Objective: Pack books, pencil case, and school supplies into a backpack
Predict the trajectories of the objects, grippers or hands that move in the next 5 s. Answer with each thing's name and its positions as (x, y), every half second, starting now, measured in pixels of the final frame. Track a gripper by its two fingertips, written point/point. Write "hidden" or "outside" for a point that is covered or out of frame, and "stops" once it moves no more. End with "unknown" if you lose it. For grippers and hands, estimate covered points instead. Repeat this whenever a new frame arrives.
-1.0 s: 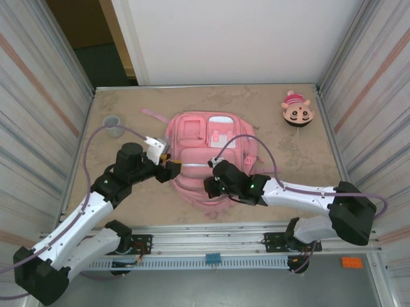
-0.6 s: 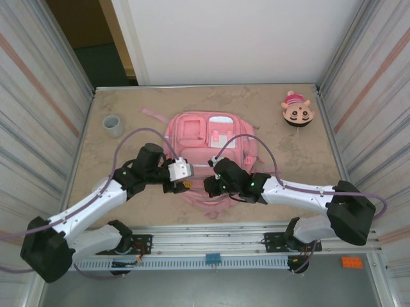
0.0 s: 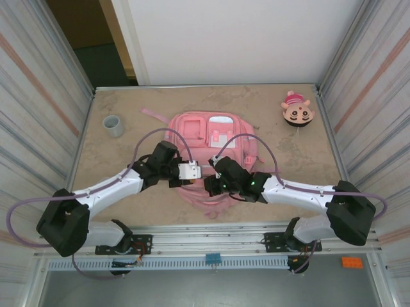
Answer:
robot's left gripper: (193, 168)/(193, 176) (186, 167)/(187, 170) (192, 161)/(194, 174) (220, 166)/(219, 178) (221, 171)/(221, 172) (222, 171)/(222, 172) (219, 173)/(219, 175) (215, 176)/(215, 177) (211, 171)/(212, 182) (194, 140)/(201, 148) (184, 179)/(189, 181)
robot's right gripper: (205, 181)/(205, 181) (223, 175)/(223, 174) (230, 175)/(231, 175) (229, 175)/(230, 175) (229, 176)/(231, 176) (236, 174)/(236, 174) (236, 173)/(236, 173) (238, 168)/(238, 169) (238, 161)/(245, 162) (225, 143)/(233, 143) (225, 174)/(232, 176)

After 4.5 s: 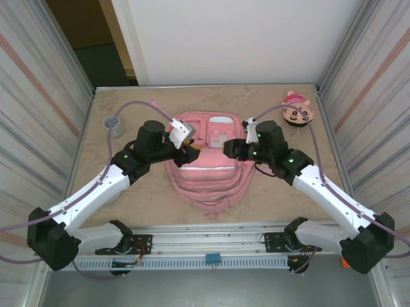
pink backpack: (210, 159) (210, 154) (211, 149) (211, 144) stops
robot's left gripper: (194, 140)/(201, 148) (184, 179)/(189, 181) (187, 168)/(193, 169) (183, 160)/(191, 162) (145, 134)/(167, 139) (119, 146)/(146, 149) (114, 163)/(138, 163) (119, 160)/(143, 161) (124, 152)/(147, 154) (125, 148)/(147, 149) (121, 143)/(143, 143)
robot's right gripper: (224, 143)/(232, 143) (225, 174)/(232, 176) (228, 161)/(234, 163) (230, 155)/(236, 158) (259, 131)/(272, 135) (283, 139)/(309, 144) (284, 151)/(307, 155) (275, 149)/(297, 151) (274, 142)/(295, 144) stops

